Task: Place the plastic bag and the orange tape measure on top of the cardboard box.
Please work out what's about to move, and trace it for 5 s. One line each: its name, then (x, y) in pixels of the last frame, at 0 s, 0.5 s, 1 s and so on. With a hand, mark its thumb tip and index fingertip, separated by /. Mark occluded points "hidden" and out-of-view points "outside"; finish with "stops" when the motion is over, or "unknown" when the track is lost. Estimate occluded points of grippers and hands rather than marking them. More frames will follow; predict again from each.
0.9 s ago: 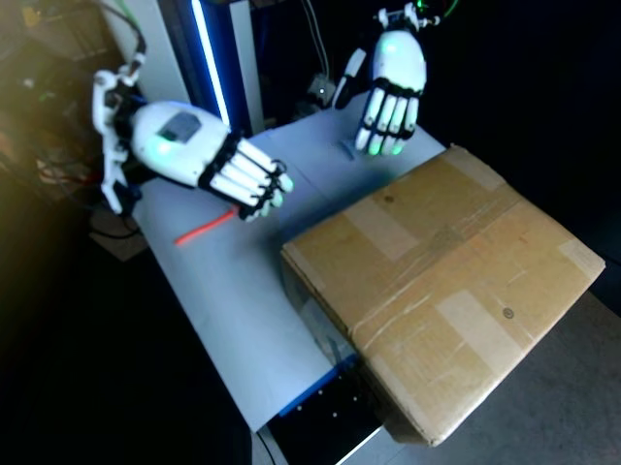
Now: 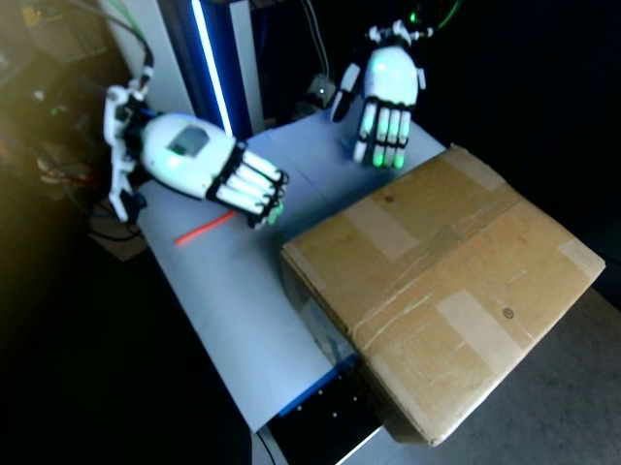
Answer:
orange tape measure: (249, 195) (249, 198) (249, 202) (245, 204) (246, 200) (265, 179) (286, 152) (354, 167) (404, 201) (420, 230) (396, 242)
small white plastic bag: (369, 143) (369, 143) (369, 143) (373, 142) (387, 128) (417, 88) (453, 56) (500, 72) hidden hidden hidden
left robot hand: (243, 170)/(279, 204) (244, 179)/(279, 209) (246, 188)/(279, 213) (242, 194)/(272, 214) (241, 192)/(270, 205) (255, 178)/(292, 182) (260, 155)/(334, 156) (320, 171)/(422, 177) (374, 208)/(462, 205) (394, 238)/(469, 230) (388, 230)/(476, 243)
right robot hand: (335, 119)/(357, 161) (344, 134)/(365, 165) (353, 149)/(372, 169) (361, 151)/(375, 164) (376, 132)/(387, 142) (400, 93)/(413, 101) (434, 62)/(452, 71) (480, 83)/(503, 98) (498, 141)/(516, 165) (492, 187)/(506, 219) (472, 194)/(497, 238)

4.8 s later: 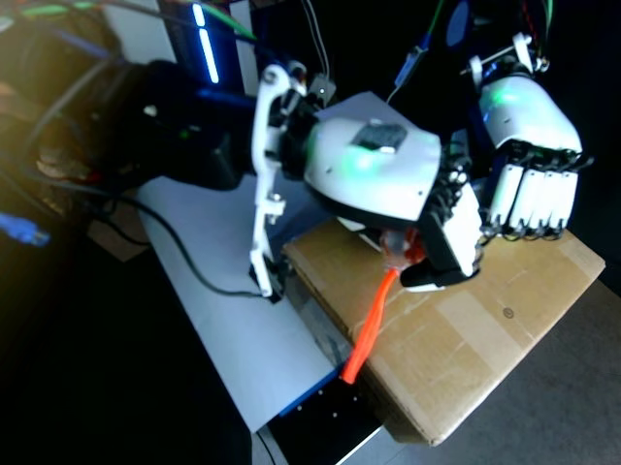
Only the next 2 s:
orange tape measure: (407, 238) (379, 247) (374, 249) stops
left robot hand: (381, 246)/(456, 244) (399, 207)/(507, 242) outside outside outside
right robot hand: (473, 199)/(488, 232) (471, 186)/(511, 247) outside outside outside

